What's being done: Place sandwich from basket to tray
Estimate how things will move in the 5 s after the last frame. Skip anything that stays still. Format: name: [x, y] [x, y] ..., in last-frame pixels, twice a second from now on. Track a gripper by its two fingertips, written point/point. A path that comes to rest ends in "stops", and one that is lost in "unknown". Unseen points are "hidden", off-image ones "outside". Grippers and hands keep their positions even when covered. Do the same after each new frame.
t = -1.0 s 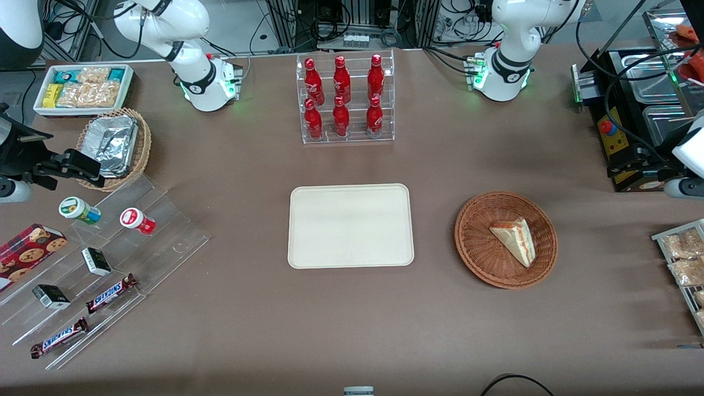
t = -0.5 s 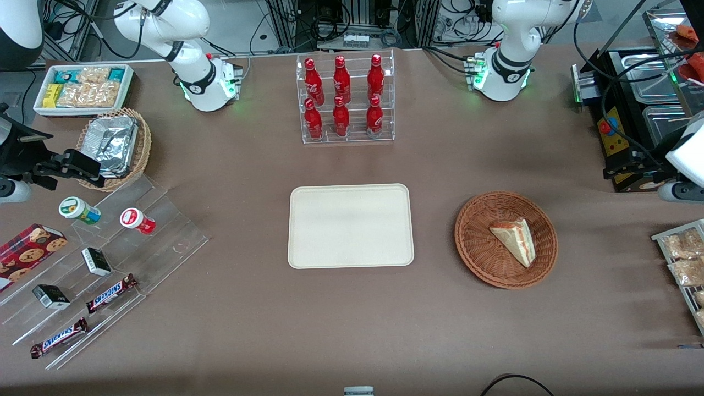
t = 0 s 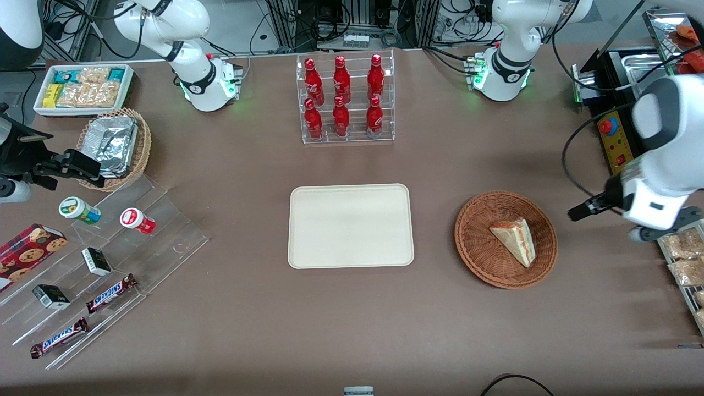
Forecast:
triangular sandwich: [515, 240] [515, 240] [515, 240] [515, 240] [517, 235] [450, 230] [382, 225] [356, 229] stops
gripper: [572, 216]/[604, 201] [531, 231]/[555, 211] [521, 236]/[543, 217] [506, 235]/[525, 219] [514, 227]/[521, 222] [448, 191]/[453, 189] [372, 197]/[376, 197] [351, 214]/[356, 213] [342, 213]/[363, 211] [381, 180]/[418, 170] [491, 148]/[535, 140]

